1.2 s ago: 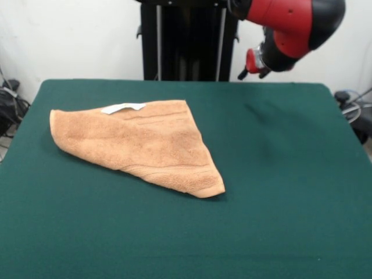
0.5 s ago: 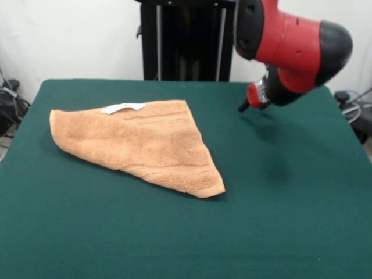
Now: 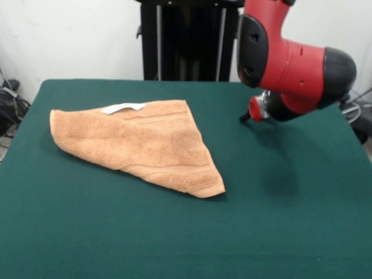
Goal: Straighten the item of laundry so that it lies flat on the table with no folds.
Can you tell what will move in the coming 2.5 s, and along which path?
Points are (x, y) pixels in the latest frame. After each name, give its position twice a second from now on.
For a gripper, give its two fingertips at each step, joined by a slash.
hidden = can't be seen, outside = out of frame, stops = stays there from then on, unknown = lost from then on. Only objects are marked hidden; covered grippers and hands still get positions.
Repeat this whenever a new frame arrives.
gripper: (259, 117)/(244, 120) (261, 118)/(247, 121) (267, 123)/(252, 126) (274, 124)/(259, 128) (279, 128)/(264, 132) (286, 139)/(270, 144)

